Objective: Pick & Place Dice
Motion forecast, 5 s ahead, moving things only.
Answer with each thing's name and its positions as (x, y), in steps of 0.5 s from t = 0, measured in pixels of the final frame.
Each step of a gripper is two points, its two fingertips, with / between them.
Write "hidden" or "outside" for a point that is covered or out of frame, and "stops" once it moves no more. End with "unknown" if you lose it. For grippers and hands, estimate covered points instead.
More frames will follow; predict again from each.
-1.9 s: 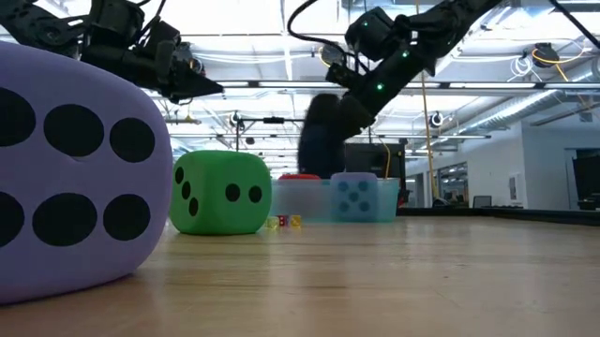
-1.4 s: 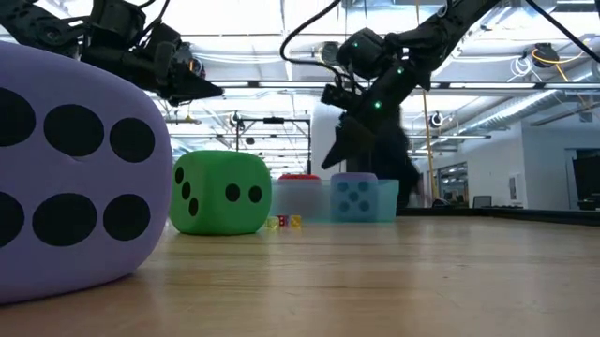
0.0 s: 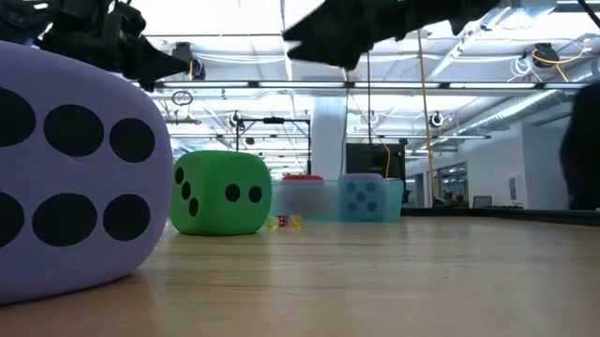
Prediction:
large green foam die: (220, 192) (220, 192) (220, 192) (220, 192) (220, 192) (220, 192) (220, 192) (217, 190) (230, 185) (256, 184) (255, 186)
small yellow die: (272, 223) (272, 223) (272, 223) (272, 223) (272, 223) (272, 223) (272, 223) (272, 223) (282, 222) (300, 222) (304, 222)
robot's left gripper: (188, 65)/(188, 65) (193, 36)/(193, 35) (205, 11)/(203, 6) (231, 32)/(223, 7) (249, 82)/(230, 53) (262, 103)/(211, 84) (256, 137)/(196, 127) (254, 164)/(189, 156) (251, 176)/(185, 167) (274, 138)/(218, 134) (292, 160)/(242, 166)
robot's right gripper: (282, 34)/(286, 51) (320, 95)/(320, 95) (381, 74)/(381, 74) (396, 84)/(396, 84) (399, 92)/(399, 93) stops

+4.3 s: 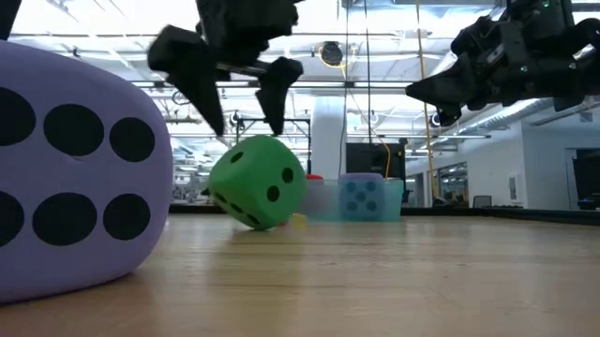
large green foam die: (257, 183) (256, 185) (254, 188) (253, 190) (247, 191) (241, 192) (234, 193) (234, 192) (231, 186) (230, 185) (239, 191)
small yellow die: (298, 222) (302, 222) (306, 222) stops
robot's left gripper: (272, 137)/(214, 134) (282, 147)/(229, 150) (288, 171)/(243, 174) (286, 164)/(234, 160) (277, 135)/(232, 129) (266, 144)/(232, 133) (254, 156)/(243, 138) (250, 175)/(238, 159) (248, 174)/(231, 156) (253, 160)/(233, 147) (252, 157)/(239, 157)

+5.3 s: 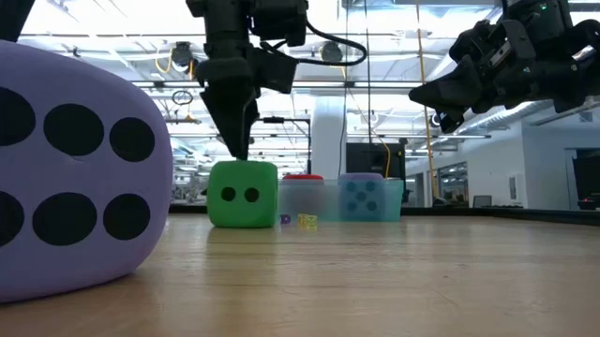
large green foam die: (243, 194) (244, 193) (245, 189) (236, 187) (227, 185) (224, 186) (222, 192) (221, 194) (221, 194) (221, 193) (226, 184)
robot's left gripper: (242, 160)/(235, 154) (255, 165)/(249, 156) (247, 188)/(240, 182) (252, 205)/(246, 208) (250, 166)/(245, 169) (244, 160)/(240, 157) (243, 143)/(233, 139) (234, 131)/(207, 124) (218, 151)/(227, 136) (223, 159)/(239, 133) (222, 178)/(238, 170)
robot's right gripper: (404, 95)/(404, 96) (404, 94)/(404, 94) (404, 93)/(404, 93) (404, 93)/(404, 93) (404, 93)/(404, 93) (404, 91)/(403, 92) (404, 91)/(404, 92) (405, 90)/(405, 90) (407, 88)/(407, 88) (410, 78)/(409, 78) (415, 74)/(414, 74)

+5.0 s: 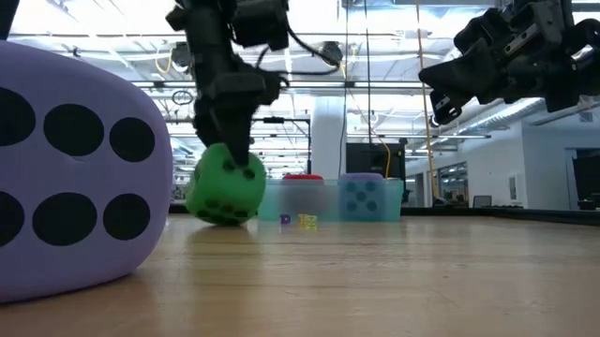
large green foam die: (226, 184) (219, 183) (213, 183) (208, 181) (197, 186) (191, 189) (191, 189) (191, 189) (192, 189) (198, 186) (226, 161)
robot's left gripper: (222, 178)/(238, 170) (220, 177)/(219, 176) (223, 171)/(214, 174) (237, 158)/(228, 156) (248, 106)/(242, 90) (226, 117)/(195, 100) (228, 119)/(149, 116) (230, 141)/(147, 135) (229, 175)/(142, 168) (224, 221)/(135, 212) (258, 137)/(216, 142)

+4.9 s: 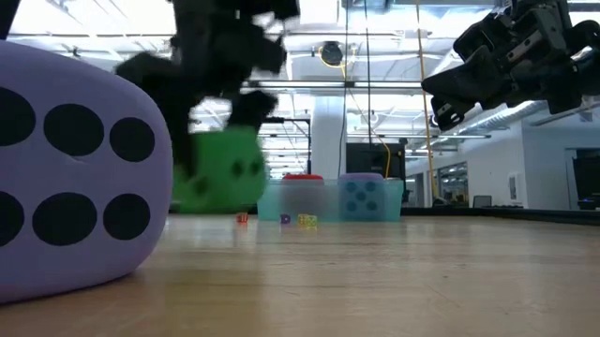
large green foam die: (216, 170) (266, 125) (264, 155) (280, 146) (296, 137) (293, 170) (296, 182) (298, 182) (299, 182) (298, 172) (304, 163)
large red foam die: (303, 197) (303, 197) (303, 197) (311, 197) (319, 197) (317, 197) (318, 183) (315, 189) (313, 195) stops
robot's left gripper: (245, 163)/(193, 165) (274, 123)/(270, 133) (273, 150)/(270, 163) (291, 154)/(289, 165) (303, 133)/(303, 140) (300, 168)/(299, 173) (303, 183)/(301, 186) (302, 180)/(300, 185) (304, 177)/(303, 185) (304, 170)/(301, 179) (315, 152)/(312, 154)
robot's right gripper: (417, 84)/(417, 85) (417, 83)/(416, 84) (416, 84)/(416, 84) (406, 104)/(406, 104) (406, 103)/(406, 104) (406, 103)/(406, 103) (395, 114)/(395, 114) (373, 115)/(373, 115) (325, 131)/(325, 131) (310, 150)/(310, 150) (309, 147)/(309, 147)

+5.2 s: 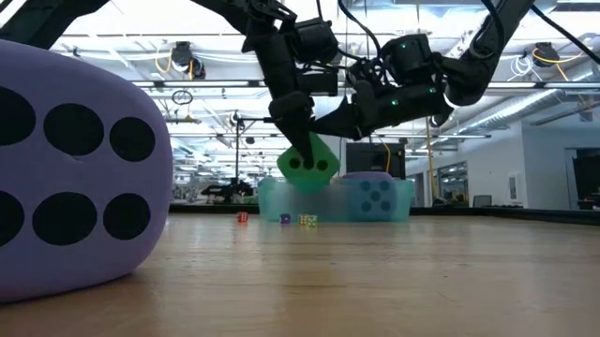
large green foam die: (308, 162) (313, 161) (316, 161) (312, 157) (308, 148) (315, 146) (317, 139) (310, 113) (302, 117) (310, 113) (350, 145)
robot's left gripper: (316, 150)/(313, 152) (317, 146)/(315, 147) (315, 146)/(315, 146) (309, 135)/(309, 135) (317, 135)/(316, 134) (325, 132)/(324, 129) (336, 123)/(332, 119) (341, 113)/(341, 107) (326, 126)/(325, 120) (343, 115)/(335, 108) (346, 111)/(344, 103)
robot's right gripper: (312, 154)/(312, 154) (316, 164)/(316, 164) (321, 173)/(321, 173) (317, 165)/(317, 165) (322, 133)/(322, 134) (326, 121)/(326, 121) (329, 131)/(329, 131) (328, 142)/(328, 142) (333, 108)/(333, 108) (328, 86)/(328, 86) (326, 118)/(326, 118)

